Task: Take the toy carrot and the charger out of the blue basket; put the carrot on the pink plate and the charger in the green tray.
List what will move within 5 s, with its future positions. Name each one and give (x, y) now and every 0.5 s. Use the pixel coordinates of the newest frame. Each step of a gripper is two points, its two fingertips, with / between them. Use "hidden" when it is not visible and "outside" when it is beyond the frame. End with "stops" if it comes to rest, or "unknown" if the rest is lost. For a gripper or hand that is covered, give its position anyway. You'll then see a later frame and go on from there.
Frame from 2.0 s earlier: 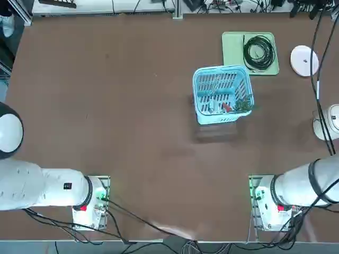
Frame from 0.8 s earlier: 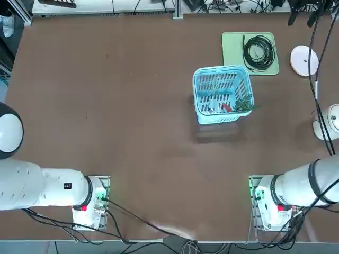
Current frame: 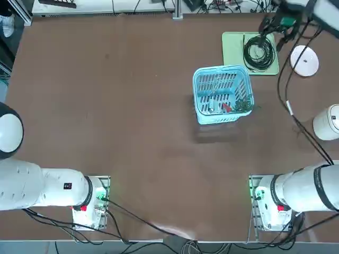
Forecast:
right gripper: (261, 44)/(278, 51) (236, 63)/(253, 70) (228, 77)/(243, 83) (226, 87)/(240, 91) (224, 96)/(237, 99) (221, 104)/(234, 106) (221, 107)/(232, 108) (221, 109)/(232, 110) (222, 110)/(232, 111) stops

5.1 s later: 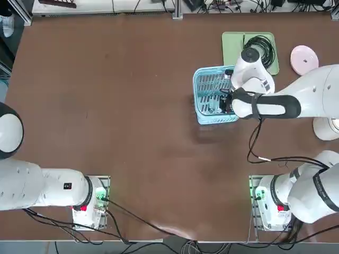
toy carrot with green leaves: (237, 106) (237, 106) (238, 103) (240, 95) (247, 80) (266, 59) (296, 45) (310, 41) (319, 38) (322, 45) (322, 46)
right gripper: (223, 112)/(230, 111) (224, 112)/(229, 110) (224, 108)/(230, 107) (224, 100)/(232, 100) (231, 87)/(239, 88) (246, 70)/(256, 71) (274, 56)/(284, 57) (293, 50)/(303, 51) (309, 45)/(319, 46) (315, 53)/(324, 53) (314, 55)/(323, 54)

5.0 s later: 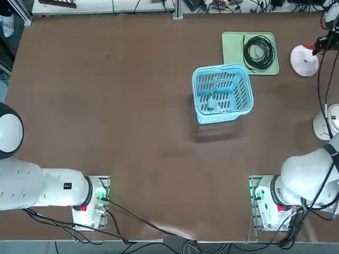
toy carrot with green leaves: (322, 46) (321, 48) (320, 50) (319, 51) (314, 69) stops
right gripper: (314, 55)/(323, 54) (312, 56)/(321, 55) (311, 57)/(320, 56) (309, 59)/(318, 58) (307, 58)/(320, 57) (307, 55)/(321, 54) (300, 51)/(315, 51) (287, 47)/(302, 51) (273, 43)/(289, 51) (251, 54)/(268, 61) (232, 71)/(247, 76)

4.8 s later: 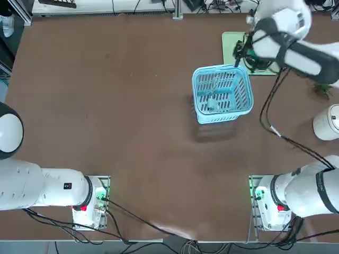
right gripper: (236, 67)/(252, 72) (227, 76)/(241, 80) (218, 85)/(230, 87) (212, 89)/(223, 90) (210, 88)/(221, 89) (208, 87)/(219, 88) (209, 87)/(219, 87) (208, 87)/(218, 86) (209, 86)/(216, 85) (210, 86)/(213, 85) (211, 86)/(215, 85)

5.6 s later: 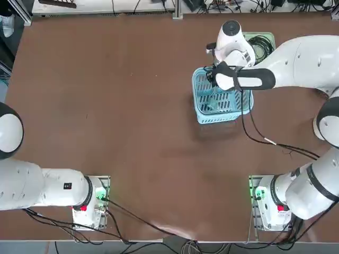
white charger with cable: (214, 94) (220, 91) (226, 88) (231, 85) (237, 75) (238, 66) (253, 52) (255, 41) (253, 34) (249, 35) (244, 42)
right gripper: (213, 86)/(217, 86) (219, 84)/(223, 83) (225, 81)/(229, 81) (231, 79)/(235, 78) (237, 67)/(241, 66) (243, 51)/(247, 51) (257, 36)/(262, 36) (260, 24)/(264, 24) (257, 18)/(261, 18) (253, 21)/(257, 21) (247, 29)/(251, 29)

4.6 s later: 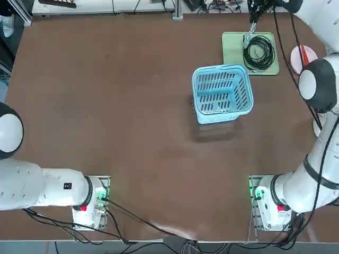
white charger with cable: (248, 36) (242, 44) (239, 49) (240, 51) (241, 52) stops
right gripper: (252, 23)/(255, 23) (246, 31)/(249, 31) (242, 36)/(247, 36) (242, 38)/(249, 38) (242, 40)/(250, 39) (243, 34)/(254, 33) (245, 20)/(258, 20) outside outside (275, 22)/(293, 21) (275, 22)/(293, 21)

